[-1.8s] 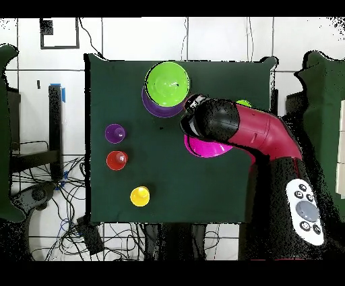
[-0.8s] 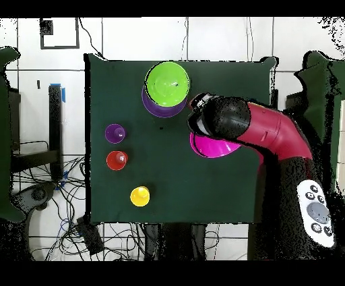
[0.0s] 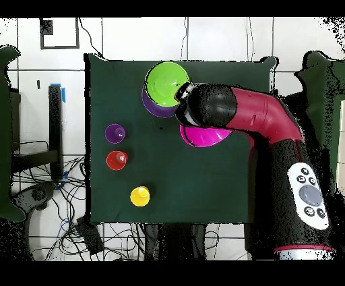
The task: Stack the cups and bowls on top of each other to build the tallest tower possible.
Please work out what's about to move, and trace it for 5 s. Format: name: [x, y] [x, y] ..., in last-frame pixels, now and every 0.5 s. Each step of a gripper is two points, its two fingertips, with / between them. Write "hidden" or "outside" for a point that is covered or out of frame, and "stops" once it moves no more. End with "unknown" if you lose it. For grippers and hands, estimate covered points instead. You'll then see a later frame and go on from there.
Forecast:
pink bowl: [207, 122] [223, 111] [236, 113] [235, 107] [233, 99] [227, 90] [214, 84] [200, 81] [185, 77] [175, 78] [175, 80]
gripper: [194, 97]/[194, 97] [202, 92]/[202, 92] [215, 98]/[215, 98] [215, 92]/[215, 92] [211, 83]/[211, 83] [202, 73]/[202, 73] [186, 69]/[186, 69] [171, 68]/[171, 68] [157, 62]/[157, 62] [147, 68]/[147, 68] [150, 71]/[150, 71]

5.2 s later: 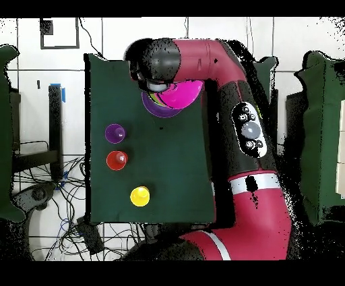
pink bowl: [175, 80] [179, 81] [179, 83] [172, 83] [168, 83] [173, 85] [175, 85] [175, 85] [173, 84] [175, 86] [177, 86]
gripper: [151, 72]/[151, 72] [156, 73]/[156, 73] [155, 74]/[155, 74] [149, 75]/[149, 75] [147, 76]/[147, 76] [152, 77]/[152, 77] [156, 78]/[156, 78] [155, 79]/[155, 79] [153, 77]/[153, 77] [156, 78]/[156, 78] [159, 79]/[159, 79]

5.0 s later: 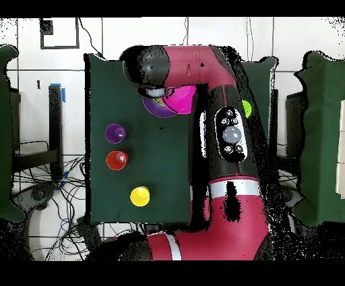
gripper: [159, 79]/[159, 79] [159, 79]/[159, 79] [154, 79]/[154, 79] [152, 79]/[152, 79] [151, 80]/[160, 80] [149, 78]/[162, 78] [149, 72]/[162, 73] [150, 65]/[163, 66] [155, 53]/[169, 55] [160, 43]/[175, 46] [165, 44]/[180, 47]

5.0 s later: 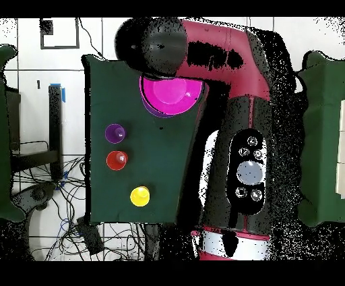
gripper: [165, 44]/[180, 47] [165, 43]/[180, 46] [167, 44]/[182, 47] [166, 44]/[181, 47] [168, 46]/[183, 49] [173, 46]/[188, 49] [176, 44]/[191, 48] [181, 39]/[196, 43] [200, 39]/[215, 44] [213, 44]/[227, 49] [209, 49]/[222, 54]

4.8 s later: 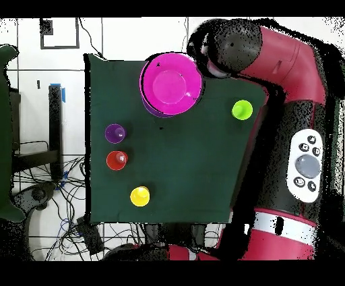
gripper: [211, 47]/[224, 52] [206, 53]/[218, 58] [207, 56]/[219, 61] [214, 48]/[226, 54] [223, 45]/[235, 51] [227, 46]/[239, 53] [227, 46]/[238, 52] [229, 47]/[241, 53] [229, 50]/[240, 56] [225, 52]/[236, 58] [223, 50]/[234, 56]

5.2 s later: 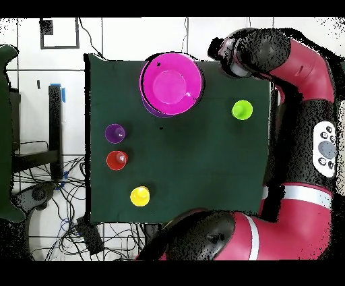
gripper: [223, 50]/[234, 56] [221, 53]/[232, 58] [223, 50]/[233, 55] [225, 51]/[235, 57] [225, 55]/[235, 61] [222, 61]/[233, 66] [222, 64]/[232, 69] [222, 67]/[232, 71] [221, 68]/[232, 73] [218, 75]/[228, 79] [217, 83]/[227, 87]

